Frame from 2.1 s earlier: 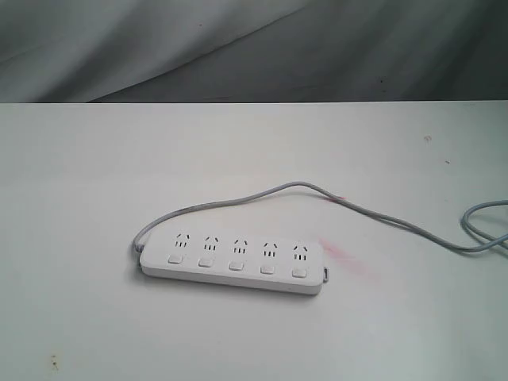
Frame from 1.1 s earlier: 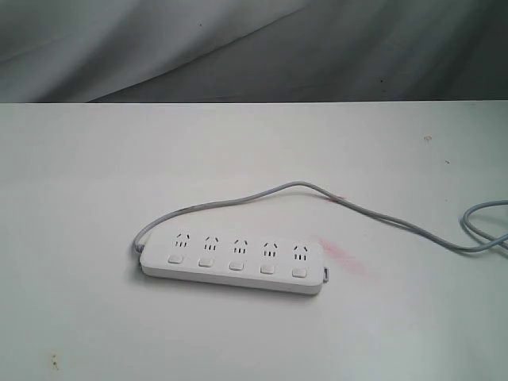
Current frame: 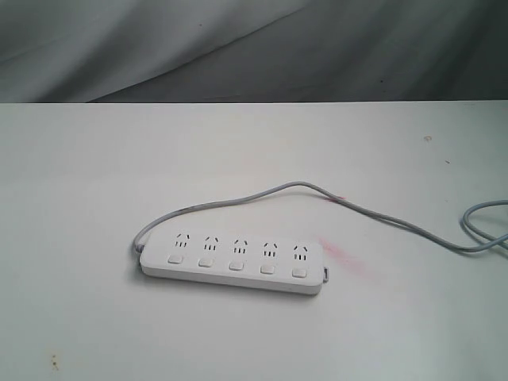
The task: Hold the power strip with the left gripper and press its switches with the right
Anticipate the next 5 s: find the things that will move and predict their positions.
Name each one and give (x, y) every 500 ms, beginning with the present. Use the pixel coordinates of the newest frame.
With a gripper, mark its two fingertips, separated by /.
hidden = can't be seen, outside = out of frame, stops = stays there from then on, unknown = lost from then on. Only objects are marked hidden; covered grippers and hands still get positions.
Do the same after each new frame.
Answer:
robot's left gripper: outside outside outside outside outside outside (19, 146)/(19, 146) (96, 206)/(96, 206) (157, 200)/(127, 260) (169, 221)/(144, 276) (175, 230)/(152, 284)

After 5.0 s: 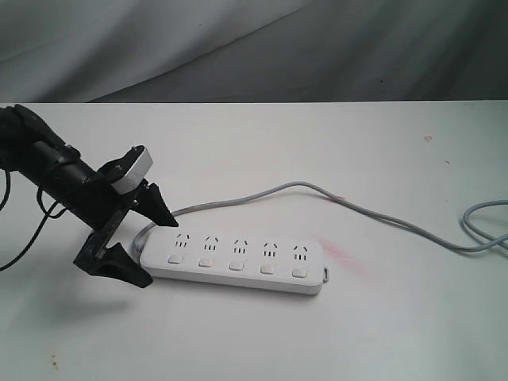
robot's left gripper: (175, 230)/(152, 284) (173, 234)/(158, 273) stops
robot's right gripper: outside outside outside outside outside outside outside outside (412, 26)/(412, 26) (245, 161)/(257, 140) (203, 195)/(219, 170)

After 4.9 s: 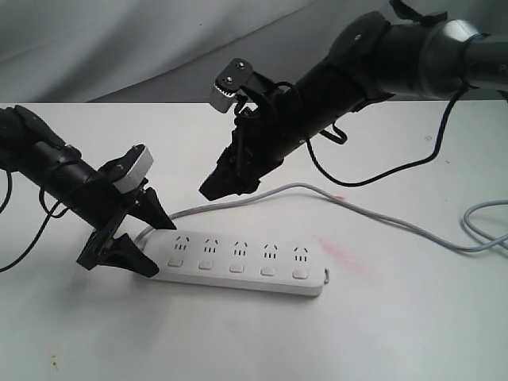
robot's right gripper: (206, 194)/(221, 169) (179, 228)/(193, 198) (168, 247)/(181, 213) (162, 250)/(176, 216) (168, 257)/(184, 215) (170, 252)/(187, 209) (170, 259)/(188, 217) (170, 262)/(186, 218) (173, 258)/(190, 214) (188, 222)/(204, 177) (194, 242)/(211, 197)

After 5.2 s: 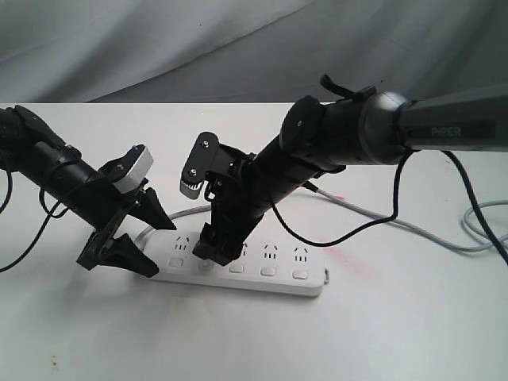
robot's right gripper: (197, 253)/(214, 209) (198, 257)/(214, 213) (200, 266)/(215, 222) (205, 264)/(222, 221) (220, 232)/(236, 188) (226, 253)/(242, 208) (229, 265)/(244, 220) (230, 270)/(246, 226) (236, 260)/(253, 217) (259, 240)/(275, 195) (260, 259)/(277, 214)

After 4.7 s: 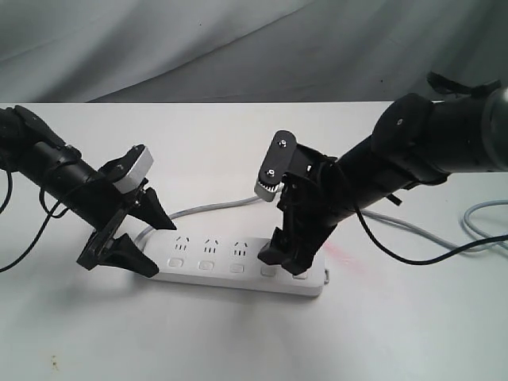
robot's right gripper: (263, 259)/(279, 213) (262, 268)/(278, 224) (263, 271)/(280, 227) (261, 270)/(279, 226) (262, 260)/(282, 218) (261, 263)/(280, 220) (260, 262)/(279, 219) (261, 272)/(280, 229) (266, 273)/(285, 230) (266, 274)/(284, 232) (290, 235)/(310, 193)

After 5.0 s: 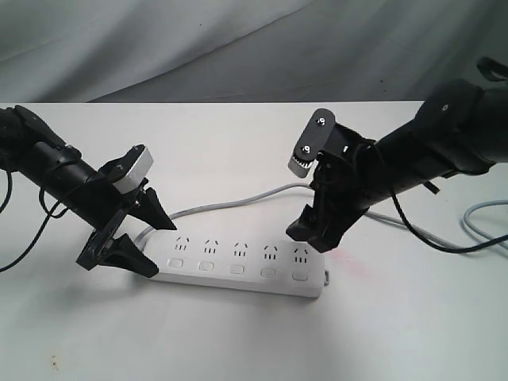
robot's right gripper: (290, 235)/(310, 193) (293, 261)/(313, 220) (292, 270)/(312, 228) (293, 272)/(312, 230) (298, 277)/(318, 236) (300, 208)/(329, 168) (432, 17)/outside outside stops

